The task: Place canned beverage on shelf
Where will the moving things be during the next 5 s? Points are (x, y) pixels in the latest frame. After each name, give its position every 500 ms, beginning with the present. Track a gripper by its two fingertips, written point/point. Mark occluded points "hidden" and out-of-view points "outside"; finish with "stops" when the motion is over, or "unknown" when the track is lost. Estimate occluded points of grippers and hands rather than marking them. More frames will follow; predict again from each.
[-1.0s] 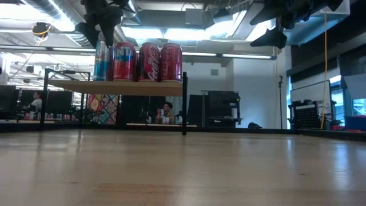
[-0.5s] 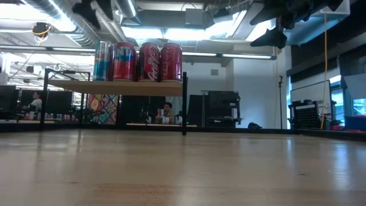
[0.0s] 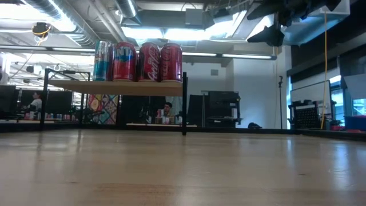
robot's left gripper: outside outside outside outside (120, 10)/(119, 9) (103, 18)/(102, 16) (98, 20)/(97, 19) (98, 25)/(98, 24) (97, 37)/(97, 36) stops
robot's right gripper: (247, 21)/(248, 41) (244, 14)/(244, 35) (246, 15)/(245, 17) (247, 11)/(247, 15) (257, 18)/(256, 21) (262, 18)/(261, 21) (275, 53)/(275, 56) (276, 69)/(275, 72) (277, 75)/(277, 78) stops

